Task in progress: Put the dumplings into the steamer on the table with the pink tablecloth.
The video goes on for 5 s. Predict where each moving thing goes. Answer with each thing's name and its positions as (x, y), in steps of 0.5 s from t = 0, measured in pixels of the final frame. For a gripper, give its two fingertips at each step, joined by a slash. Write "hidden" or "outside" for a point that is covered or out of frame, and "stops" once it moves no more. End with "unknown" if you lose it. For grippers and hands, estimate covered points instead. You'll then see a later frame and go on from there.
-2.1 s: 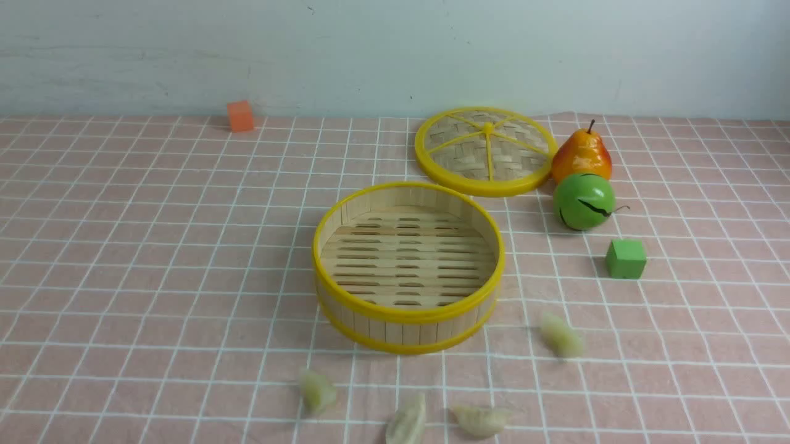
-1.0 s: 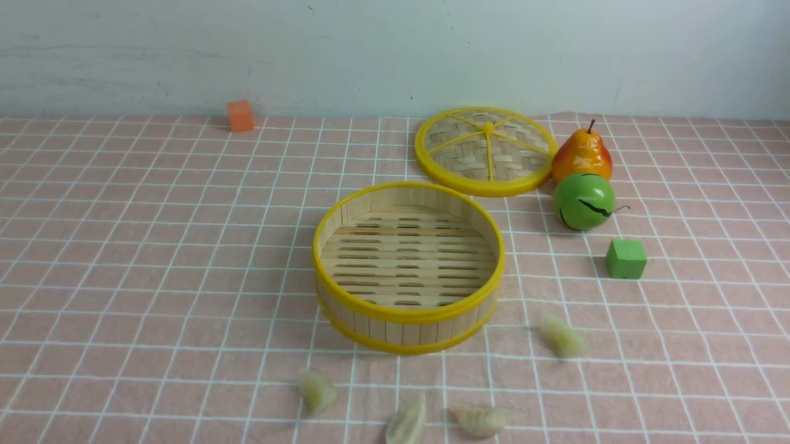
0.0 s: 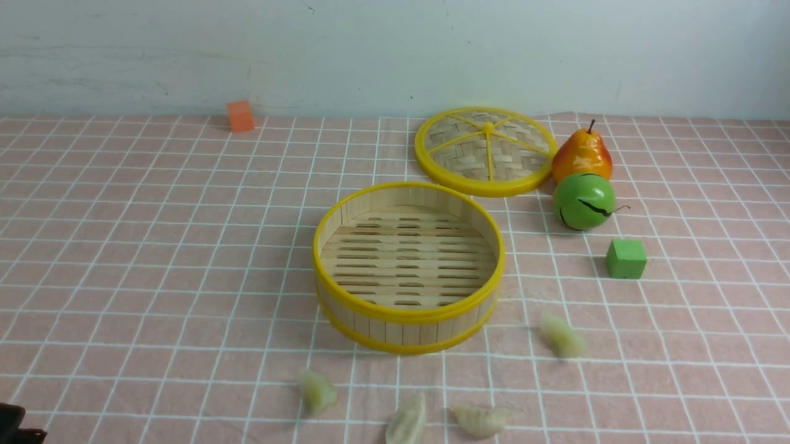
pale green dumpling: (317, 392) (317, 392) (317, 392) (317, 392) (315, 384) (330, 328) (367, 239) hidden hidden hidden hidden
whitish dumpling: (406, 421) (406, 421) (406, 421) (406, 421) (406, 421) (406, 421) (406, 421) (406, 421) (406, 421) (404, 409) (408, 331)
robot's left gripper: (19, 441)/(7, 417) (24, 428)/(24, 408) (84, 398)/(84, 398) (237, 377)/(291, 386) (300, 400)/(340, 398) (334, 276)/(361, 280) (368, 244)/(390, 249) (348, 226)/(394, 237) (342, 309)/(396, 329) (392, 420)/outside (415, 288)/(445, 302)
robot's right gripper: outside outside (765, 335)/(765, 335) outside outside (743, 443)/(744, 441) outside (741, 425)/(743, 421) (746, 390)/(749, 385) (745, 390)/(749, 384) (751, 399)/(755, 393)

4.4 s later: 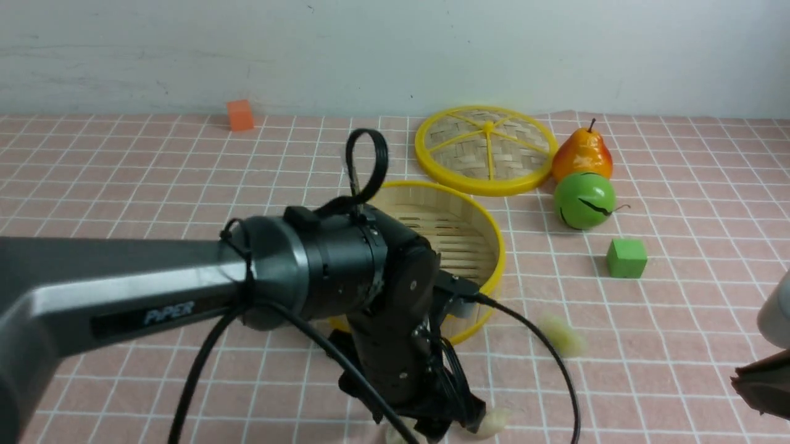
whitish dumpling: (404, 424) (407, 346) (411, 268) (405, 260) (401, 258) (401, 258) (401, 258) hidden (401, 258) stops
cream dumpling: (481, 421) (481, 421) (481, 421) (481, 421) (481, 421) (481, 421) hidden (443, 339) (446, 271) (446, 256) (445, 255)
robot's left gripper: (392, 408)/(441, 435) (406, 352)/(434, 368) (411, 245)/(437, 253) (383, 218)/(428, 230) (299, 36)/(317, 38) (149, 386)/(149, 386) outside outside outside outside outside
robot's right gripper: (745, 389)/(749, 383) (751, 399)/(755, 393) (738, 410)/(742, 403) outside/(724, 443) (658, 332)/(658, 332) (525, 376)/(525, 373) outside/(479, 397) (431, 306)/(436, 289) (430, 259)/(443, 251) (448, 226)/(493, 197) (546, 333)/(578, 305)

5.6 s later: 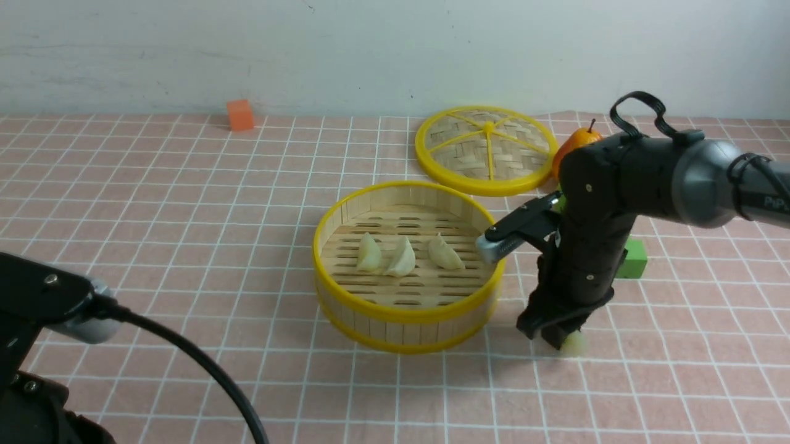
pale green dumpling: (564, 338) (501, 315) (437, 292) (424, 288) stops
robot's left gripper: outside outside outside outside outside outside outside outside outside outside (2, 390)/(2, 390)
robot's right gripper: (548, 340)/(564, 326) (418, 246)/(436, 231) (411, 295)/(438, 272) (476, 184)/(478, 183) (640, 217)/(640, 217) (742, 239)/(744, 237) outside outside outside stops

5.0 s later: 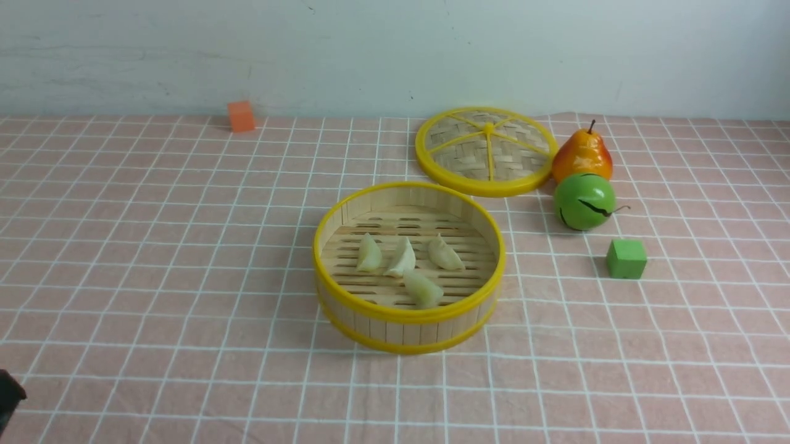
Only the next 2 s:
robot's left gripper: (10, 390)/(10, 390) outside outside stops

